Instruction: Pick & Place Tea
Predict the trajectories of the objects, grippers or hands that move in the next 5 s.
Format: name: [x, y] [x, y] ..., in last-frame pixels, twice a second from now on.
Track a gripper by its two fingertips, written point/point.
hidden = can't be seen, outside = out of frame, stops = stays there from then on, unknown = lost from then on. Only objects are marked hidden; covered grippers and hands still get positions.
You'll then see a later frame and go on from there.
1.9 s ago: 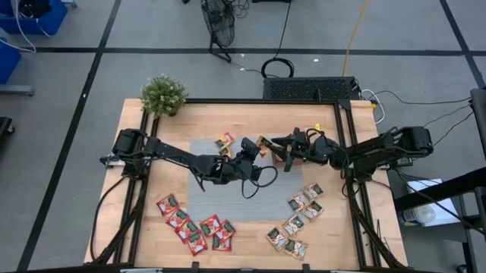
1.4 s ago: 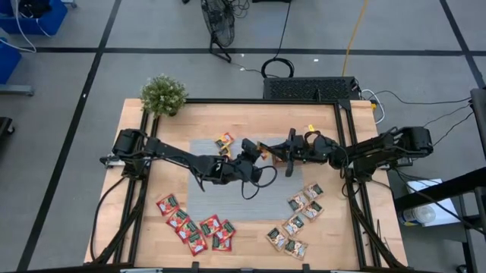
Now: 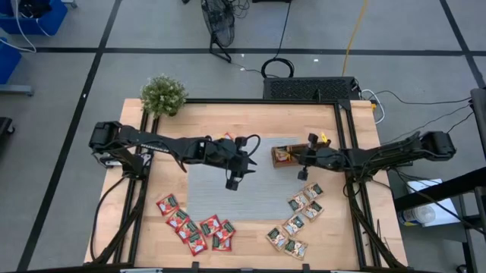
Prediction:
robot's right gripper: [288, 152]/[288, 152] [289, 153]/[289, 153] [287, 156]/[287, 156] [285, 153]/[285, 153] [284, 153]/[285, 147] [279, 152]/[279, 146] [280, 160]/[280, 160] [283, 163]/[283, 163] [280, 153]/[280, 153] [277, 149]/[277, 149] [275, 161]/[275, 161]

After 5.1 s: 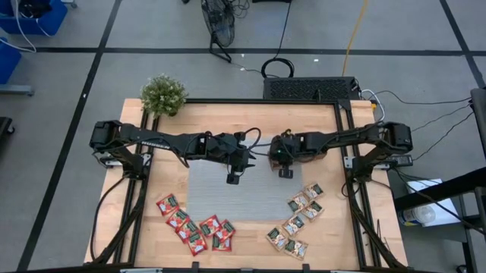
robot's left gripper: [256, 159]/[255, 165] [256, 159]/[255, 165] [256, 158]/[255, 164] [256, 158]/[255, 164] [256, 158]/[255, 164] [256, 158]/[255, 164] [256, 158]/[255, 164] [256, 158]/[255, 164] [256, 158]/[255, 164] [239, 154]/[239, 160] [227, 156]/[229, 165]
robot's right gripper: [275, 159]/[275, 159] [279, 167]/[279, 167] [279, 170]/[279, 170] [274, 157]/[274, 157] [275, 153]/[275, 153] [274, 151]/[274, 151] [273, 151]/[273, 151] [274, 152]/[274, 152] [274, 151]/[274, 151] [280, 152]/[280, 152] [282, 151]/[282, 151]

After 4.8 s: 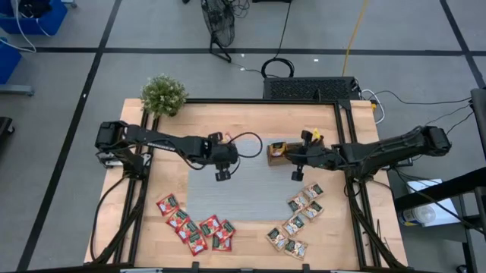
yellow tea packet: hidden hidden hidden [235, 148] [236, 148] [240, 147] [250, 145] [254, 144] [253, 146] [270, 149] [282, 147]
yellow tea packet: [225, 141] [226, 140] [228, 139] [233, 136] stops
robot's left gripper: [228, 153]/[230, 159] [227, 157]/[230, 168] [229, 158]/[231, 167] [236, 157]/[237, 163] [237, 160]/[237, 160] [238, 153]/[238, 153] [251, 149]/[251, 149] [251, 146]/[251, 147] [252, 149]/[251, 149] [254, 163]/[254, 169] [257, 159]/[256, 165]
robot's right gripper: [282, 152]/[282, 152] [282, 151]/[282, 151] [282, 151]/[282, 151] [282, 151]/[282, 151] [282, 151]/[282, 151] [281, 151]/[281, 151] [273, 147]/[274, 144] [257, 149]/[258, 143] [254, 145]/[254, 144] [267, 144]/[267, 144] [284, 148]/[284, 148]

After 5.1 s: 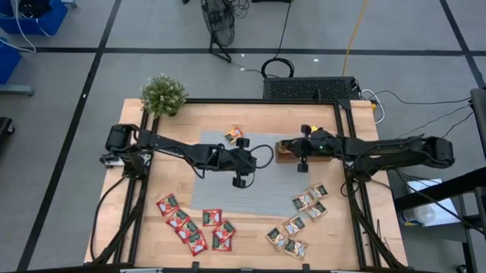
robot's left gripper: [257, 159]/[256, 165] [257, 158]/[256, 164] [259, 157]/[259, 163] [259, 157]/[259, 163] [259, 157]/[258, 163] [246, 149]/[246, 155] [231, 137]/[234, 142] [230, 136]/[235, 145] [231, 139]/[233, 142] [237, 150]/[237, 150] [228, 134]/[233, 138]
robot's right gripper: [284, 147]/[284, 147] [287, 146]/[287, 146] [288, 146]/[288, 146] [285, 143]/[285, 143] [285, 143]/[286, 141] stops

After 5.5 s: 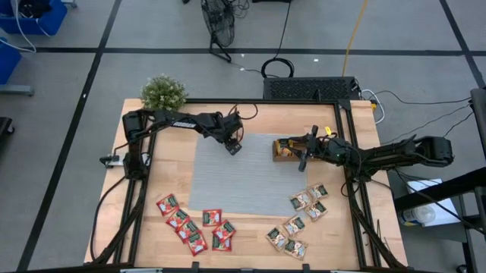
beige tea packet: [300, 201] [300, 201] [300, 201] [300, 201] [289, 198] [290, 198] [297, 200] [306, 201] stops
robot's left gripper: [227, 137]/[234, 146] [240, 153]/[238, 164] [252, 139]/[253, 151] [245, 134]/[247, 146] [231, 120]/[236, 130] [224, 115]/[229, 125] [229, 134]/[233, 145] [232, 142]/[235, 154] [236, 152]/[239, 163] [236, 152]/[238, 161] [240, 151]/[240, 151]

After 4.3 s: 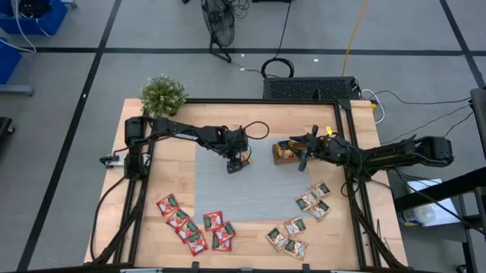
yellow tea packet: [244, 159] [247, 155] [253, 150] [271, 141] [269, 139] [268, 139] [267, 138] [272, 128] [276, 122] [276, 119] [275, 117]
robot's left gripper: [236, 151]/[238, 162] [239, 154]/[240, 155] [250, 142]/[250, 143] [265, 135]/[265, 135] [263, 135]/[263, 135] [262, 137]/[262, 138] [259, 136]/[259, 137] [265, 123]/[265, 123] [270, 120]/[270, 120] stops
robot's right gripper: [286, 144]/[288, 137] [286, 144]/[288, 137] [286, 144]/[288, 137] [276, 146]/[278, 139] [270, 143]/[272, 138] [273, 140]/[273, 140] [278, 137]/[278, 137] [282, 129]/[282, 129] [287, 135]/[287, 133] [270, 134]/[274, 124] [271, 129]/[274, 123]

